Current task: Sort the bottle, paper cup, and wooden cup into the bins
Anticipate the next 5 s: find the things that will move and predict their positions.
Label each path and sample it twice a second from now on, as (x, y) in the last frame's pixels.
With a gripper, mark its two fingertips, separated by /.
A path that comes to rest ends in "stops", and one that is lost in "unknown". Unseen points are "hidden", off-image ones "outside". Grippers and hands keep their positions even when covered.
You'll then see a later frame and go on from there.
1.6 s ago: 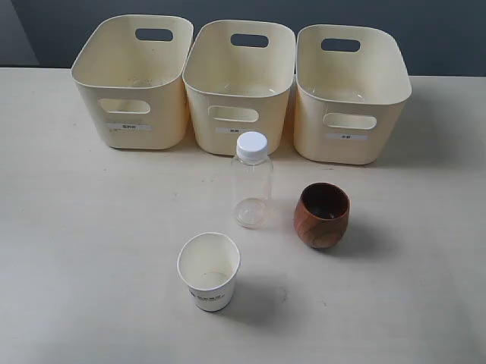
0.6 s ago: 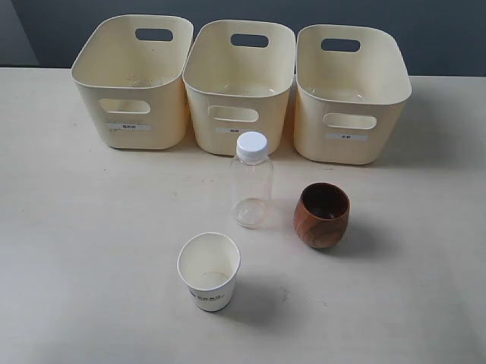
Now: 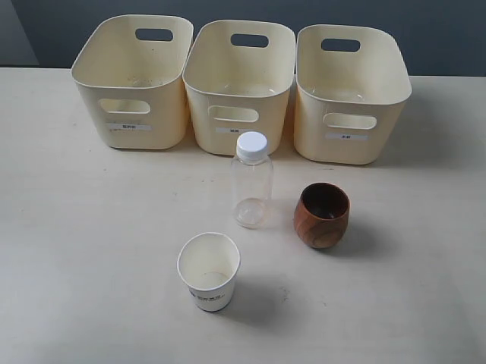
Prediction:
robot's right gripper: outside outside outside outside outside (422, 50)/(422, 50) (360, 154)/(360, 154) (344, 190)/(344, 190) (325, 196)/(325, 196) (311, 219)/(327, 188) (307, 219)/(324, 188)

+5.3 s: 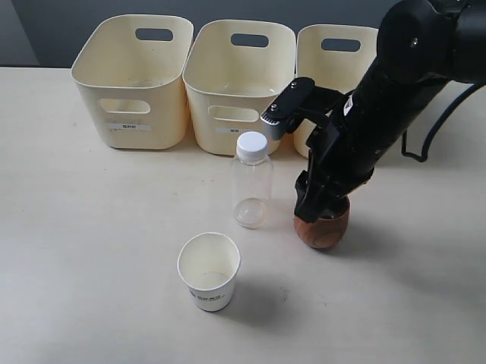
brown wooden cup: (322, 215) (322, 215) (325, 214) (329, 206) (333, 162) (338, 74) (342, 10) (352, 7) (361, 4) (356, 25) (347, 56)
robot's right gripper: (301, 217)/(318, 187) (297, 234)/(315, 205) (316, 233)/(318, 229) (317, 233)/(319, 229) (322, 191)/(324, 186) (329, 96)/(332, 90) (333, 27)/(338, 22) (321, 24)/(325, 20) (338, 6)/(343, 3) (338, 29)/(342, 27) (334, 67)/(337, 65)

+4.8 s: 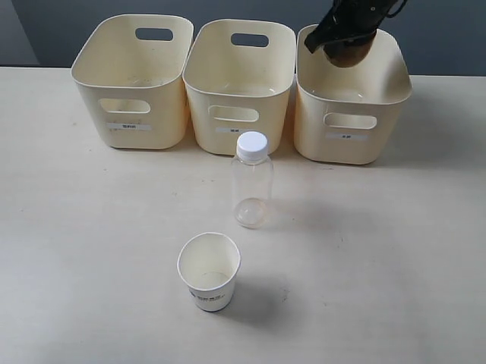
brown wooden cup: (348, 44) (346, 74) (343, 94) (339, 98) stops
robot's right gripper: (329, 51)/(333, 49) (329, 93)/(331, 91) (328, 100)/(333, 96) (324, 99)/(336, 90) (324, 21)/(341, 13) outside (284, 17)/outside (247, 123)/(278, 95) (227, 141)/(264, 109) (229, 148)/(265, 116) (228, 149)/(263, 117)

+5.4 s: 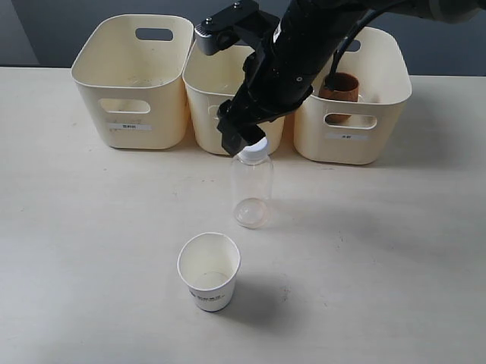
clear plastic bottle with white cap: (252, 180) (252, 180) (252, 180) (252, 179) (242, 155) (178, 17) (135, 20) (142, 66) hidden hidden hidden
robot's right gripper: (228, 149)/(263, 117) (226, 151)/(262, 121) (232, 169)/(266, 139) (240, 161)/(261, 142) (233, 143)/(253, 122) outside outside (136, 57)/(158, 40) (148, 75)/(169, 59) (152, 79)/(172, 63) (152, 79)/(173, 63)

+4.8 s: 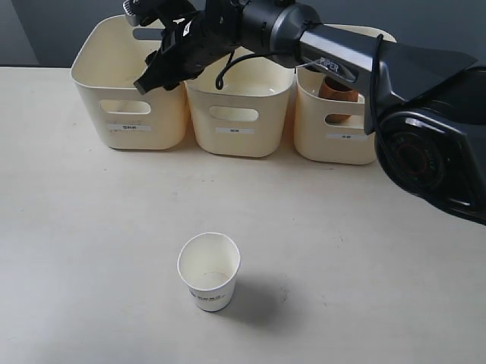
white paper cup: (209, 271) (209, 271) (209, 271) (209, 271) (209, 271) (209, 271) hidden hidden hidden (209, 247) (211, 127)
robot's right gripper: (152, 79)/(173, 63) (151, 79)/(173, 63) (147, 71)/(172, 53) (130, 29)/(159, 7) outside (79, 201)/(104, 144) (183, 308)/(195, 253) (200, 325)/(208, 271) (200, 315)/(205, 266) (206, 299)/(207, 294) (204, 136)/(204, 135)

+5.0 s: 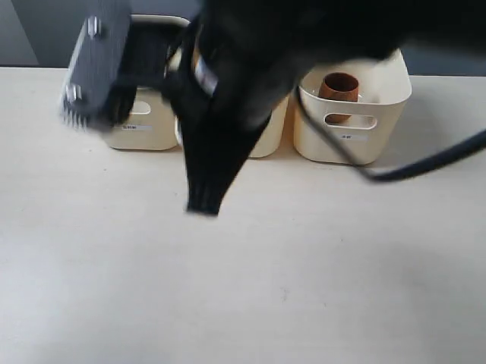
white paper cup: (211, 127) hidden (257, 27) (263, 60) (265, 81) (261, 89) (253, 96) (249, 99) stops
robot's right gripper: (204, 136)/(204, 135) outside (254, 37)/(255, 37) (254, 64)/(254, 63) (256, 91)/(256, 91) (255, 104)/(256, 103) (248, 105)/(256, 92) (243, 85)/(252, 71) (265, 35)/(265, 35) (363, 24)/(363, 24) outside

